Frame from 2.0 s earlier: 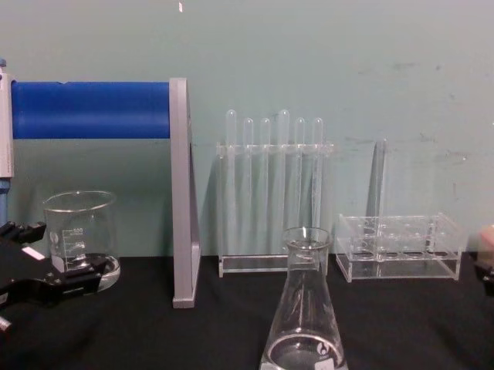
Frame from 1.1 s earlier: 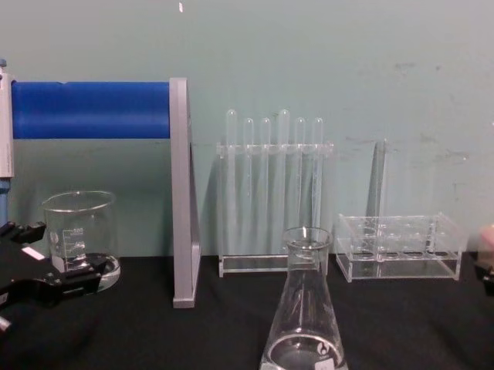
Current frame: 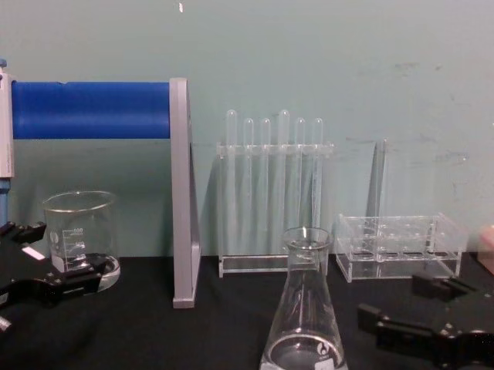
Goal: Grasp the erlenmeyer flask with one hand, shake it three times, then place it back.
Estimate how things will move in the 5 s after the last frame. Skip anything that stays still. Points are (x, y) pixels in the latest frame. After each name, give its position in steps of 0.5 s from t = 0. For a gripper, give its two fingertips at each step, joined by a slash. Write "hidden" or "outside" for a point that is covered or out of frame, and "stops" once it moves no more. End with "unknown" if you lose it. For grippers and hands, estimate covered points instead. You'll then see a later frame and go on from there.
glass erlenmeyer flask: (304, 321) (304, 321) (304, 321) (304, 321) (304, 321) (304, 321) (306, 308) (314, 277) (319, 240) (313, 248) (255, 269)
robot's right gripper: (365, 310)/(418, 278) (309, 294)/(361, 261) (283, 274)/(334, 244) (266, 270)/(317, 241) (266, 271)/(317, 242) (276, 264)/(307, 247) (281, 261)/(304, 248) (296, 210)/(320, 200) (304, 170)/(329, 163) (297, 178)/(322, 170) (234, 193)/(262, 183)

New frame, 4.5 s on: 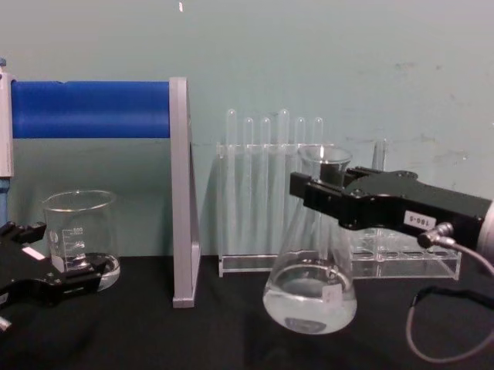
glass erlenmeyer flask: (313, 248) (255, 269) (196, 291) (227, 279) (337, 237) (363, 233) (389, 229) (334, 243) (248, 268) (235, 272) (310, 241)
robot's right gripper: (297, 178)/(322, 170) (234, 193)/(262, 183) (167, 209)/(200, 196) (198, 202)/(229, 190) (318, 171)/(344, 163) (408, 156)/(435, 150) (416, 159)/(443, 153) (318, 175)/(344, 166) (218, 192)/(247, 182) (195, 197)/(226, 186) (289, 172)/(315, 164)

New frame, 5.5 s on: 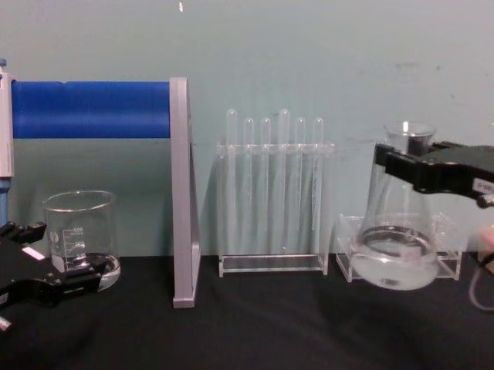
glass erlenmeyer flask: (399, 214) (446, 208) (371, 232) (296, 255) (221, 279) (274, 254) (375, 221) (435, 216) (427, 220) (374, 235) (339, 256)
robot's right gripper: (384, 150)/(410, 144) (434, 145)/(461, 140) (376, 154)/(403, 149) (264, 171)/(292, 164) (194, 197)/(225, 187) (252, 181)/(280, 172) (360, 156)/(386, 150) (429, 151)/(456, 146) (417, 156)/(444, 151) (358, 166)/(384, 160) (322, 187)/(347, 179)

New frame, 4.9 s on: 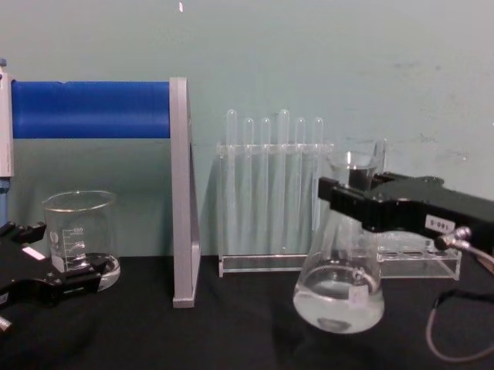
glass erlenmeyer flask: (342, 251) (328, 276) (314, 301) (309, 315) (307, 327) (306, 332) stops
robot's right gripper: (326, 182)/(351, 175) (306, 215)/(331, 205) (292, 241)/(316, 230) (288, 252)/(312, 240) (284, 263)/(308, 251) (283, 267)/(307, 255) (281, 268)/(309, 254) (270, 274)/(321, 249) (274, 279)/(326, 251) (325, 300)/(371, 264) (397, 267)/(447, 238)

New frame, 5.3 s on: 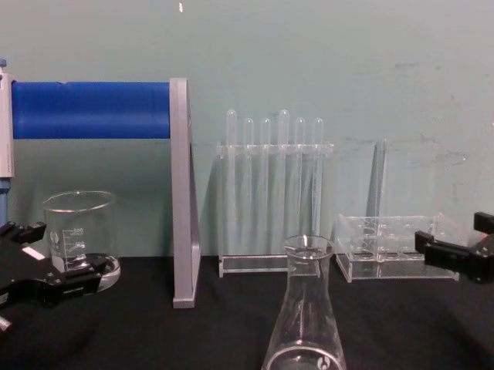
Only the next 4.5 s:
robot's right gripper: (420, 238)/(478, 218) (407, 247)/(466, 213) stops

